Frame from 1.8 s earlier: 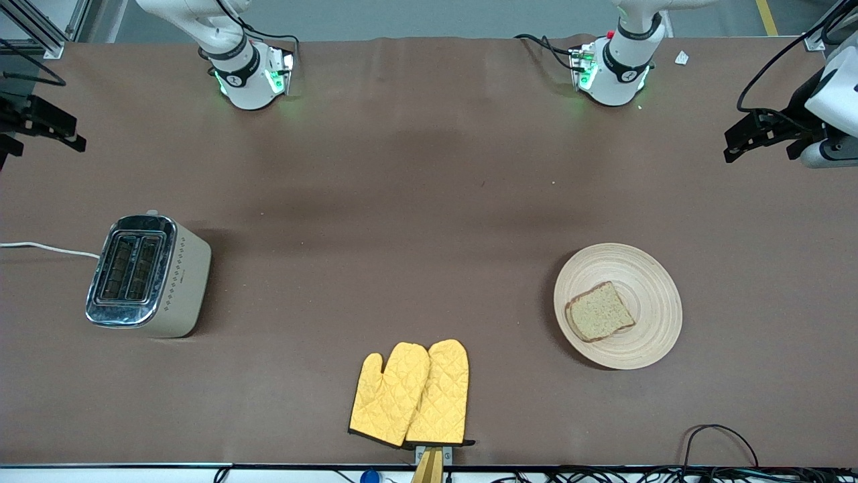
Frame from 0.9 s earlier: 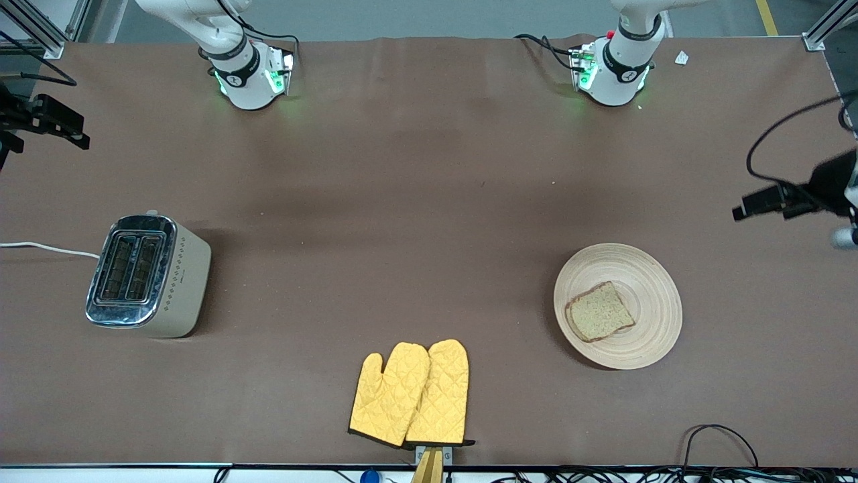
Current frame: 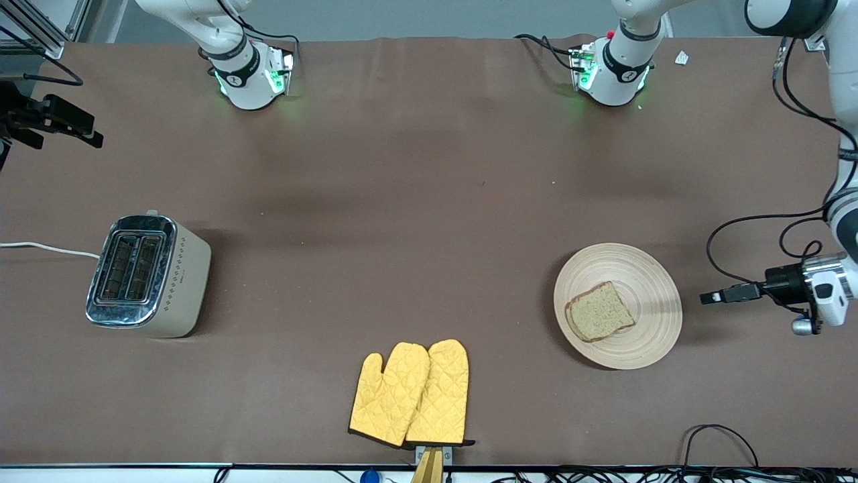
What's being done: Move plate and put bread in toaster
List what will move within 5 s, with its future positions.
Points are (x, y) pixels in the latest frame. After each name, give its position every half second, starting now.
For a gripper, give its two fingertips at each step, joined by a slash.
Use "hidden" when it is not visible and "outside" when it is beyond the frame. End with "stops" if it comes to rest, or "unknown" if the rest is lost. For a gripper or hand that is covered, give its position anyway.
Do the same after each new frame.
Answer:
round wooden plate: (618, 306) (618, 306) (617, 307) (611, 307) (561, 295) (454, 254) (407, 257) (396, 268) stops
slice of bread: (599, 311) (599, 311) (598, 312) (592, 312) (541, 299) (433, 255) (387, 259) (377, 270) stops
robot's left gripper: (702, 300)/(712, 298) (672, 301)/(678, 301) (666, 302)/(670, 302) (666, 302)/(667, 303) (617, 303)/(618, 304) (494, 268)/(495, 269) (446, 265)/(447, 266) (440, 277)/(444, 279) (483, 319)/(498, 319) (607, 343)/(628, 342) (693, 290)/(728, 290)
robot's right gripper: (46, 144)/(100, 143) (46, 144)/(101, 143) (49, 146)/(103, 145) (50, 147)/(104, 147) (51, 148)/(104, 147) (88, 174)/(138, 172) (189, 228)/(230, 226) (272, 262)/(309, 259) (325, 276)/(358, 273) (331, 278)/(353, 276) (339, 276)/(355, 275)

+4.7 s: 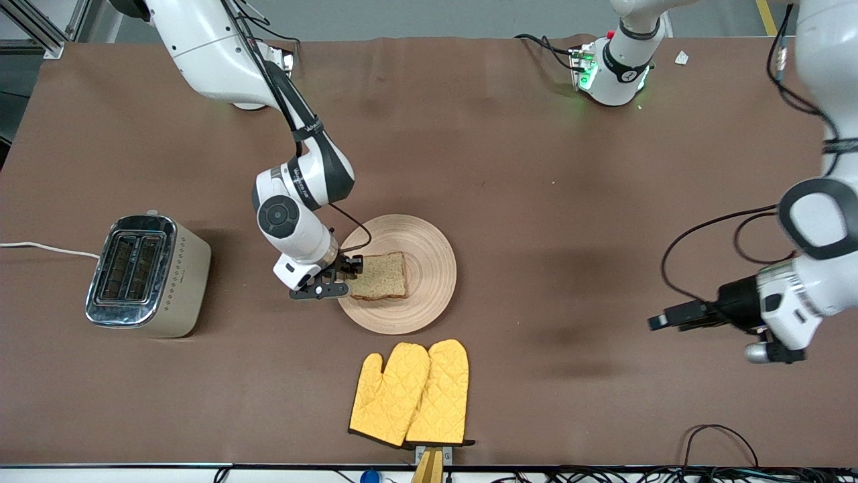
slice of bread: (377, 276) (373, 275) (368, 274) (309, 271) (186, 266) (94, 267) (94, 272) (110, 273) (120, 274) (130, 276) (138, 277)
robot's left gripper: (652, 325)/(678, 326) (702, 257)/(745, 257) (722, 190)/(781, 190) (732, 171)/(792, 168) (725, 168)/(784, 167) (722, 169)/(781, 167) (727, 170)/(785, 167) (735, 171)/(793, 167) stops
robot's right gripper: (336, 277)/(355, 275) (341, 276)/(354, 275) (349, 274)/(350, 274) (306, 261)/(307, 261) (149, 241)/(151, 241) (46, 247)/(48, 248) (53, 255)/(55, 256) (80, 249)/(82, 249) (99, 246)/(100, 246) (135, 244)/(137, 245) (143, 244)/(145, 244)

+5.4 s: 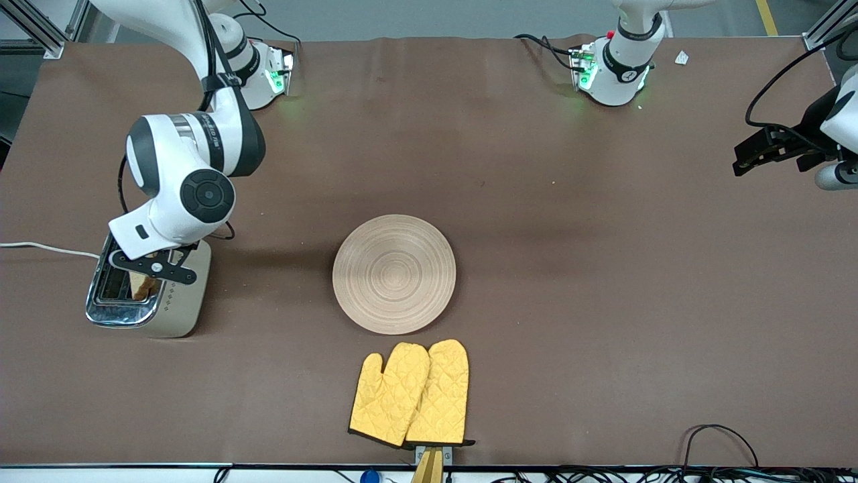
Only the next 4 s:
robot's right gripper: (150, 239)/(152, 239) (150, 239)/(152, 240) (153, 244)/(155, 245) (154, 245)/(155, 246) (137, 251)/(138, 252) (127, 265)/(130, 266) (134, 265)/(168, 277) (101, 226)/(153, 239) (24, 207)/(86, 209)

